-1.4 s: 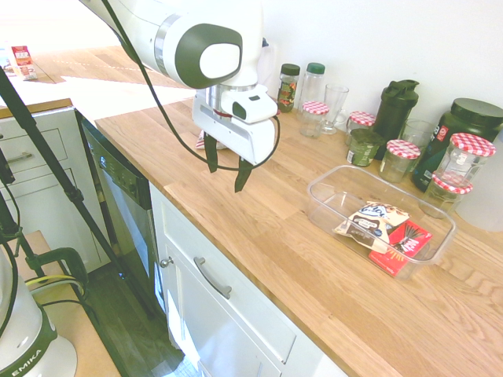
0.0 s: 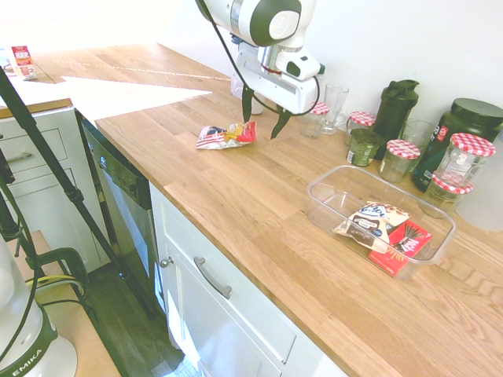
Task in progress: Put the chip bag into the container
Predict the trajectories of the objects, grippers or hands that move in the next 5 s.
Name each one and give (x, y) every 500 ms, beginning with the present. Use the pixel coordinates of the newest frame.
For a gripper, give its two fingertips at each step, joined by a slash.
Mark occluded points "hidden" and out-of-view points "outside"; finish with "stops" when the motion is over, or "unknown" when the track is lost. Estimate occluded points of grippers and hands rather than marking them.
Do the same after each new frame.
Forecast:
red and white striped chip bag: (226, 136) (225, 136) (223, 135) (222, 134) (222, 132) (221, 130) (237, 128) (284, 170) (331, 200) (356, 207) (361, 211)
gripper: (273, 135)/(249, 119) (254, 134)/(232, 120) (251, 139)/(231, 126) (247, 139)/(230, 128) (238, 133)/(228, 127) (235, 125)/(229, 121) (246, 113)/(246, 113) (308, 152)/(308, 152) (353, 202)/(353, 202) (383, 209)/(383, 209) (381, 214)/(381, 214)

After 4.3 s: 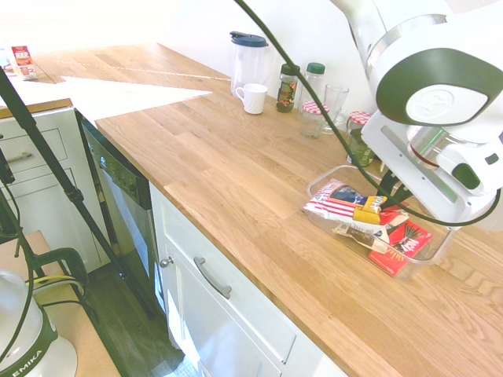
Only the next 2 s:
gripper: (379, 207)/(379, 207) (381, 215)/(381, 215) (381, 215)/(380, 214) (402, 211)/(387, 195) (409, 172)/(382, 149)

